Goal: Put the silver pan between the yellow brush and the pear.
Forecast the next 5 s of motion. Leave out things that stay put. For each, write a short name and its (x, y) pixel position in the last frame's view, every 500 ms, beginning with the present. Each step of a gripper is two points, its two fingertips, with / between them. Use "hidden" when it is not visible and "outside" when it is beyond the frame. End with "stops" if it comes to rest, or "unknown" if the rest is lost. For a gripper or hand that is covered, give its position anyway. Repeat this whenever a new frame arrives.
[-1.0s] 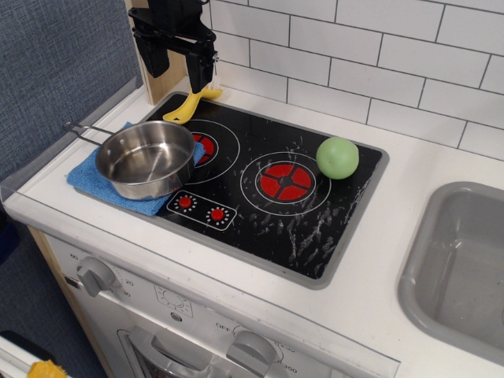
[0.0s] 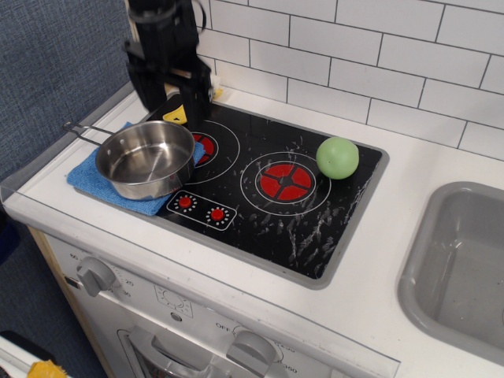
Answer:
silver pan: (145, 160) (146, 160) (146, 160) (151, 157) (183, 140) (264, 125) (270, 130) stops
green pear: (337, 158) (337, 158) (337, 158) (337, 158) (337, 158) (341, 159) (355, 163) (357, 162) (335, 156) (334, 155) (343, 159)
black robot gripper: (153, 107)/(196, 124) (165, 139)/(202, 158) (176, 170)/(209, 191) (179, 179)/(194, 188) (209, 159)/(220, 165) (287, 148)/(299, 155) (290, 148)/(305, 156) (281, 133)/(306, 148) (254, 99)/(293, 126) stops

